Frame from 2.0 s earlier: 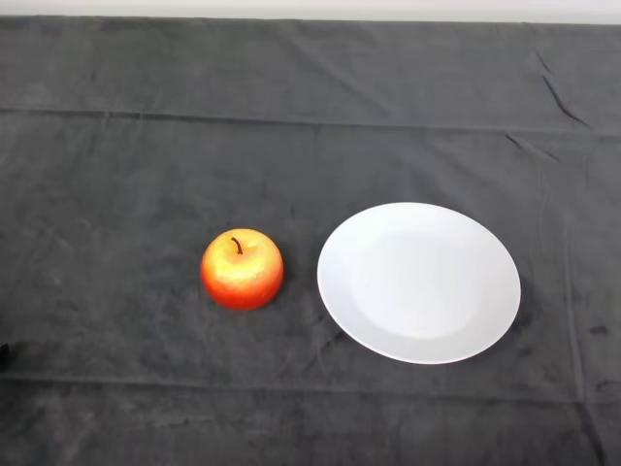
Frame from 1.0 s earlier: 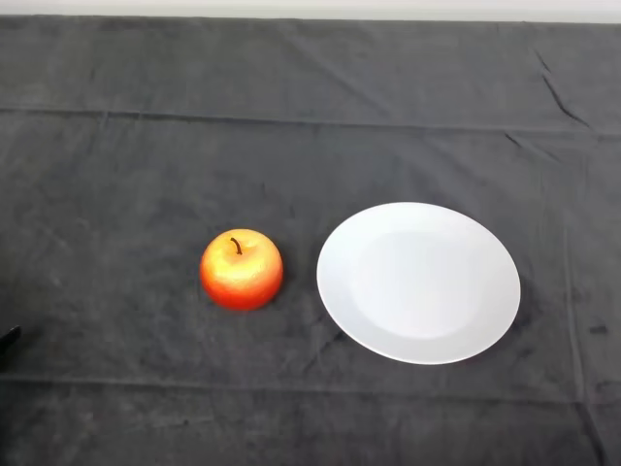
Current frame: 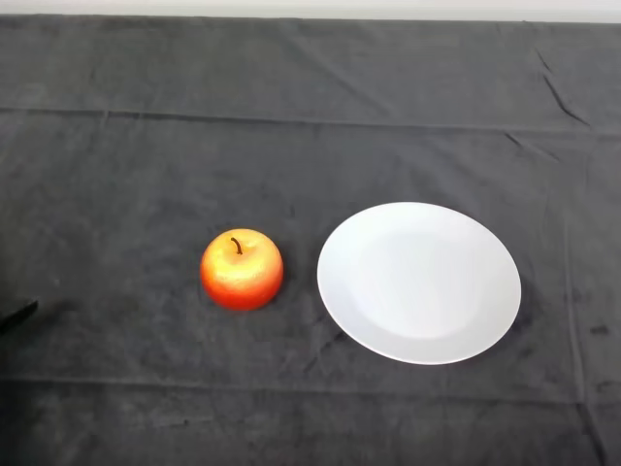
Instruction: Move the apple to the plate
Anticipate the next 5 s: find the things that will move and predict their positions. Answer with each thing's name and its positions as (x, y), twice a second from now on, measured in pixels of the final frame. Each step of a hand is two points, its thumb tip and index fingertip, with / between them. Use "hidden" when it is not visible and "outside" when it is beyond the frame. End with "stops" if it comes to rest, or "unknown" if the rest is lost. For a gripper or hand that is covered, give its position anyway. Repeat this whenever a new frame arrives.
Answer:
red and yellow apple: (242, 270) (242, 270) (242, 270) (242, 270) (242, 270) (242, 270) (242, 270) (240, 267) (247, 268) (260, 233) (294, 202)
black robot hand: (37, 304)/(0, 146) (63, 259)/(0, 87) (123, 251)/(0, 61) (203, 253)/(56, 55) (261, 296)/(163, 96) (274, 317)/(196, 126) (289, 329)/(221, 146) (290, 318)/(248, 169) (291, 309)/(286, 217) (304, 279)/(298, 183) (334, 249)/(339, 149)

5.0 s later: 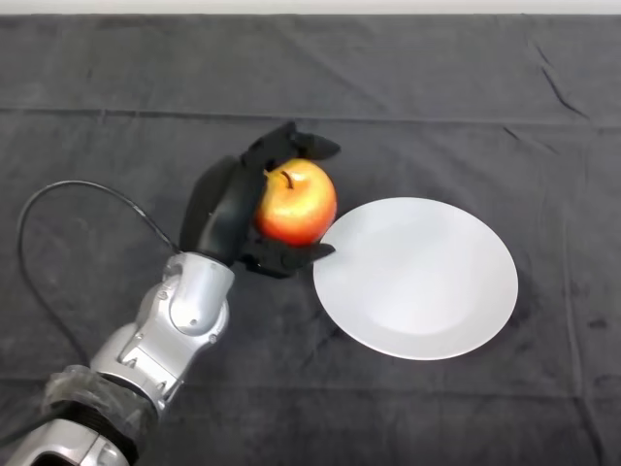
red and yellow apple: (294, 202) (336, 224) (409, 225) (419, 270) (425, 287) (413, 277) (411, 275) stops
black robot hand: (334, 249)/(339, 149) (372, 274)/(386, 173) (438, 281)/(470, 180) (444, 325)/(479, 229) (445, 345)/(487, 253) (443, 346)/(473, 176) (400, 337)/(420, 148) (345, 265)/(316, 64) (269, 229)/(183, 13) (184, 230)/(48, 21) (108, 231)/(0, 39)

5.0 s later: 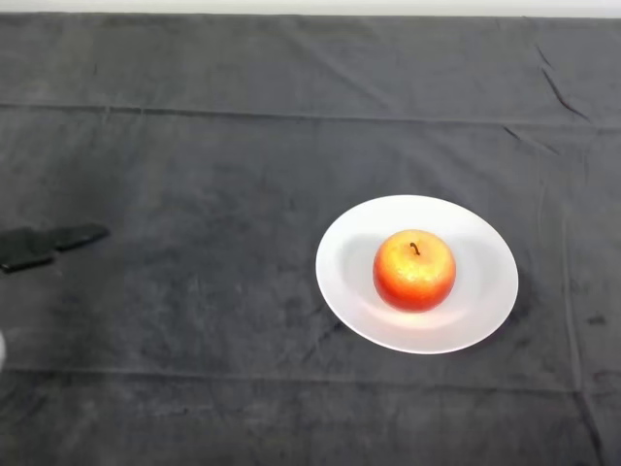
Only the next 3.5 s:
black robot hand: (108, 231)/(0, 39) (39, 228)/(0, 58) outside outside outside outside outside outside

